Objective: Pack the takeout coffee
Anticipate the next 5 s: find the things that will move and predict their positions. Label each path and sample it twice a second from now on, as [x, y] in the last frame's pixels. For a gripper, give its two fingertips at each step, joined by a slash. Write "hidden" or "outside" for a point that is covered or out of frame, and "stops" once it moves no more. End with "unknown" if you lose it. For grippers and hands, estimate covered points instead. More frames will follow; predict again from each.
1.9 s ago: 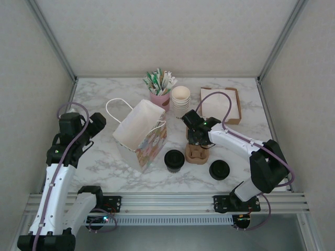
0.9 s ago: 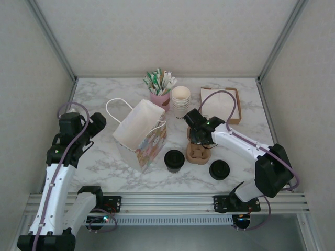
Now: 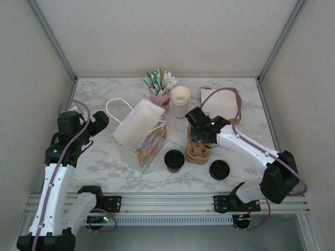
brown pulp cup carrier: [202, 138] [204, 136] [206, 133] [207, 130] [203, 123] [197, 113] [186, 101] [167, 95] [147, 95] [137, 94] [133, 100]
robot's left gripper: [87, 127]/[103, 116] [93, 109]/[111, 104] [115, 115]/[131, 117] [123, 122]/[129, 122] [124, 122]/[125, 122] [118, 126]/[119, 126] [123, 133]/[123, 133] [118, 135]/[119, 135] [118, 137]/[118, 137] [116, 138]/[124, 133] [94, 136]/[112, 127]
robot's right gripper: [196, 136]/[203, 136] [201, 133]/[208, 134] [203, 132]/[210, 132] [203, 128]/[210, 129] [202, 121]/[209, 121] [193, 112]/[200, 112] [184, 99]/[191, 98] [163, 94]/[171, 93] [143, 97]/[151, 95] [136, 93]/[144, 91] [127, 101]/[135, 99]

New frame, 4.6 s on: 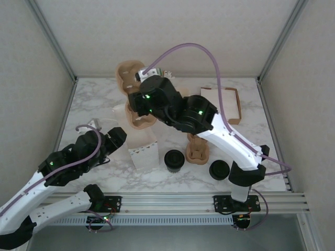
brown pulp cup carrier: [136, 94] [133, 102] [130, 109] [131, 113] [133, 119] [135, 122] [136, 123] [135, 123] [135, 124] [136, 125] [138, 128]
robot's left gripper: [113, 139]/[123, 131] [88, 133]/[107, 124] [77, 123]/[98, 113] [81, 114]/[99, 101] [87, 115]/[104, 105] [88, 115]/[106, 106] [92, 116]/[109, 108] stops
robot's right gripper: [133, 95]/[141, 93] [127, 102]/[135, 100] [127, 110]/[134, 107] [128, 113]/[135, 110] [128, 117]/[135, 115] [130, 121]/[136, 118] [130, 122]/[136, 119] [129, 123]/[136, 121] [129, 124]/[135, 121] [132, 124]/[139, 122] [136, 128]/[142, 125]

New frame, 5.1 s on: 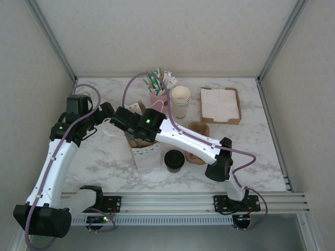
brown pulp cup carrier: [139, 129] [139, 132] [139, 135] [139, 137] [138, 138] [138, 138] [138, 139] [139, 141] [139, 141] [140, 144] [140, 146]
robot's right gripper: [136, 128]/[142, 126] [137, 130]/[143, 128] [136, 133]/[143, 131] [136, 137]/[143, 133] [134, 137]/[144, 132] [133, 137]/[143, 131] [132, 137]/[142, 132] [132, 134]/[143, 129] [131, 134]/[143, 129] [128, 128]/[143, 119] [161, 127]/[183, 112]

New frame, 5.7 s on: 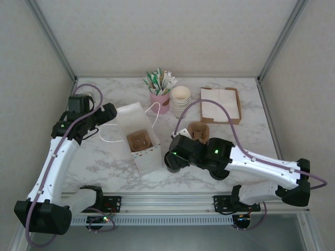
coffee cup with black lid: [174, 161] [174, 161] [174, 161] [174, 161] [174, 161] [175, 159] [176, 155] [173, 144] [167, 130] [162, 115] [153, 111]
robot's left gripper: [96, 117]/[113, 110] [96, 117]/[113, 110] [97, 118]/[114, 110] [97, 118]/[114, 110] [97, 118]/[115, 110] [97, 118]/[115, 110] [98, 118]/[115, 110] [89, 103]/[107, 94] [95, 111]/[108, 101] [109, 124]/[122, 114] [113, 135]/[127, 125]
robot's right gripper: [172, 157]/[189, 148] [169, 161]/[187, 156] [167, 162]/[185, 156] [167, 161]/[183, 156] [167, 161]/[182, 157] [167, 160]/[181, 156] [170, 158]/[183, 154] [182, 144]/[197, 139] [184, 127]/[199, 120] [171, 115]/[186, 107] [145, 117]/[159, 107]

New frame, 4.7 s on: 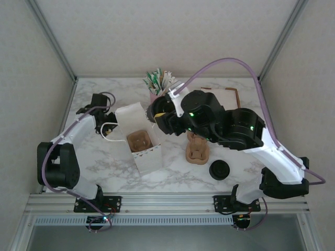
patterned paper gift bag: [140, 139] [143, 142] [145, 144] [143, 144] [150, 145] [154, 142] stops
brown pulp cup carrier: [140, 146] [143, 148] [144, 149] [143, 149] [149, 150] [153, 149] stops
coffee cup with black lid: [160, 109] [149, 113] [141, 114] [136, 111] [140, 108] [150, 121] [152, 127] [147, 128] [145, 129] [143, 131] [142, 132]
robot's left gripper: [111, 131]/[124, 122] [113, 138]/[125, 127] [102, 145]/[114, 134] [112, 160]/[122, 152] [131, 164]/[142, 159] [140, 166]/[154, 162] [127, 158]/[145, 158] [107, 133]/[128, 133] [101, 119]/[120, 116] [108, 115]/[123, 109] [114, 118]/[127, 113]
robot's right gripper: [159, 115]/[174, 105] [141, 119]/[155, 109] [139, 120]/[152, 109] [135, 120]/[149, 107] [139, 114]/[154, 101] [147, 126]/[159, 113] [150, 132]/[159, 118] [146, 133]/[154, 119] [145, 133]/[152, 121] [140, 134]/[148, 122] [140, 132]/[148, 121]

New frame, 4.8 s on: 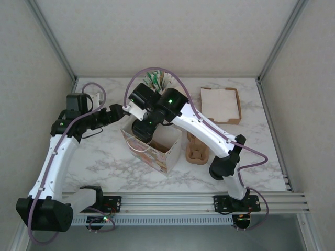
coffee cup with black lid: [142, 131] [143, 133] [144, 135] [145, 136] [147, 139] [147, 140] stops
robot's left gripper: [112, 117]/[126, 112] [115, 118]/[128, 113] [116, 119]/[130, 114] [116, 120]/[130, 115] [111, 119]/[126, 115] [107, 119]/[123, 114] [103, 120]/[119, 115] stops
robot's right gripper: [140, 132]/[148, 121] [141, 134]/[148, 123] [141, 137]/[149, 126] [141, 137]/[149, 127] [143, 141]/[150, 131] [144, 143]/[151, 133] [143, 143]/[150, 133] [143, 143]/[150, 134] stops

